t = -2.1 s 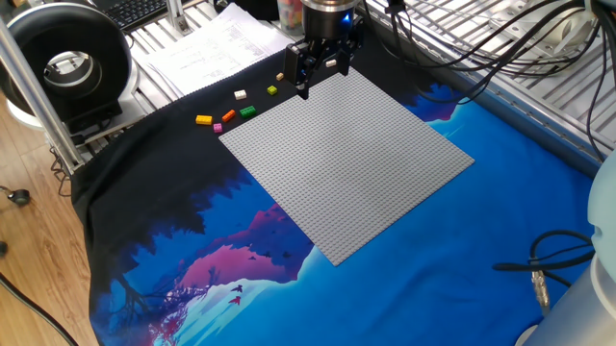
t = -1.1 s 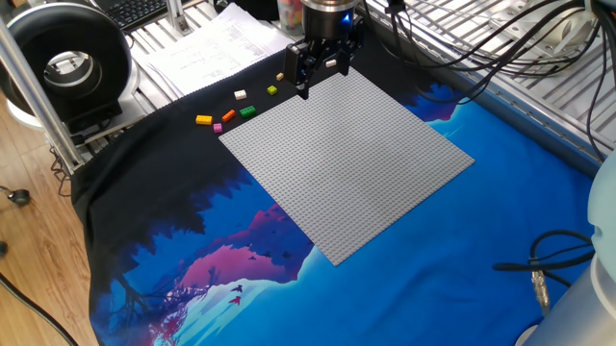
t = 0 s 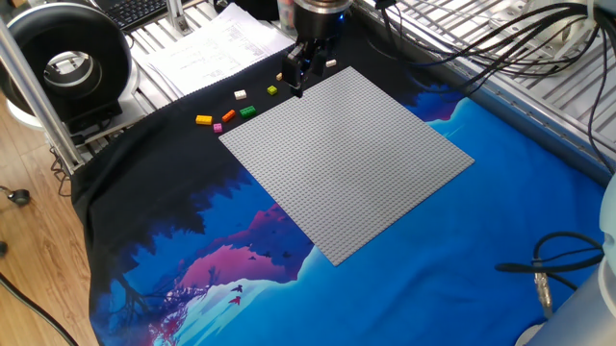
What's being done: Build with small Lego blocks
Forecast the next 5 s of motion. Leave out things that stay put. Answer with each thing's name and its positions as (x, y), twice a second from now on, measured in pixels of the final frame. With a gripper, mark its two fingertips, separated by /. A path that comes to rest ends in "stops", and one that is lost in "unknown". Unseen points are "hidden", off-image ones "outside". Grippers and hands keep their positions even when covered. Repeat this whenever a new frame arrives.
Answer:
gripper: (298, 93)/(317, 75) (300, 87)/(316, 66) (322, 81)/(323, 55) (338, 87)/(331, 63) (337, 86)/(329, 62) (335, 81)/(327, 57) (337, 83)/(330, 55) (326, 87)/(321, 51) (346, 73)/(330, 39) (358, 60)/(337, 29) (361, 61)/(337, 33)

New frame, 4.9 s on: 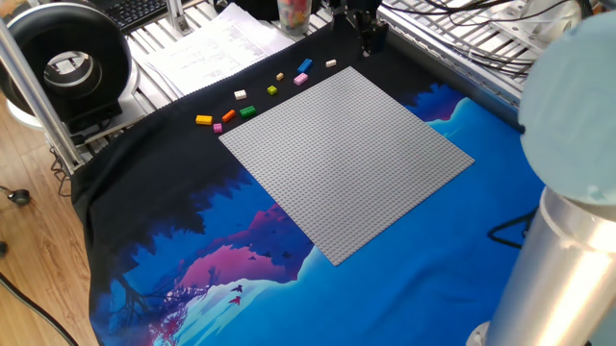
gripper: (361, 61)/(338, 32) (359, 62)/(337, 33) (361, 64)/(343, 38) (366, 60)/(346, 36) (356, 57)/(337, 34) (345, 57)/(329, 35) (343, 57)/(326, 34) (340, 60)/(324, 36) (339, 58)/(326, 40) (339, 66)/(326, 48) (340, 70)/(329, 52)

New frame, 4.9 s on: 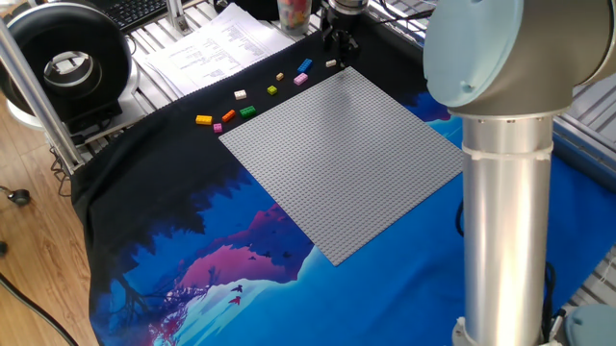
gripper: (340, 70)/(328, 51) (340, 71)/(329, 53) (339, 71)/(331, 57) (340, 70)/(332, 58) (339, 69)/(333, 59) (338, 69)/(333, 61) stops

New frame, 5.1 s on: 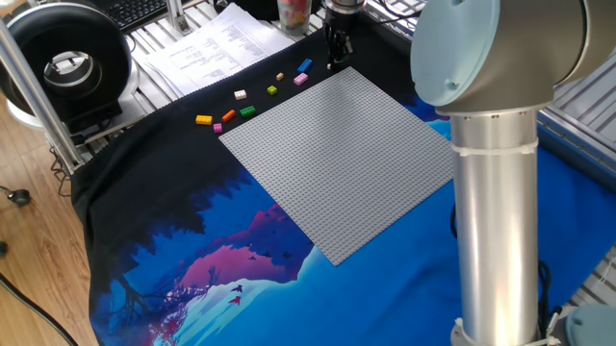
small white Lego brick: (332, 64) (334, 64) (338, 69) (344, 72) (347, 71) (347, 72) stops
gripper: (334, 67)/(333, 65) (337, 67)/(336, 64) (341, 73)/(339, 70) (349, 76)/(347, 72) (352, 74)/(349, 70) (351, 75)/(347, 72) (349, 77)/(345, 73) (349, 76)/(346, 73) (348, 78)/(344, 74) stops

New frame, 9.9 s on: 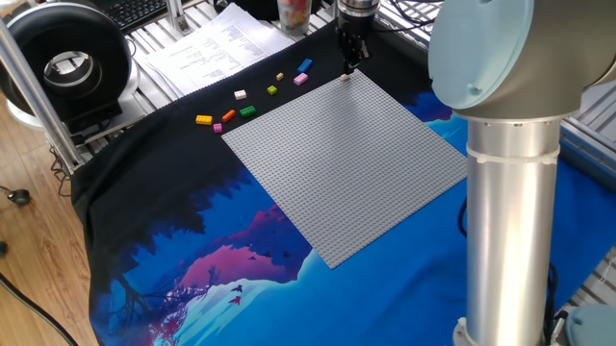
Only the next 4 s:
gripper: (349, 73)/(349, 72) (349, 74)/(348, 73) (349, 74)/(349, 73) (349, 73)/(349, 72) (348, 73)/(348, 72) (357, 73)/(345, 58) (356, 64)/(344, 43) (345, 45)/(345, 43) (341, 41)/(341, 40)

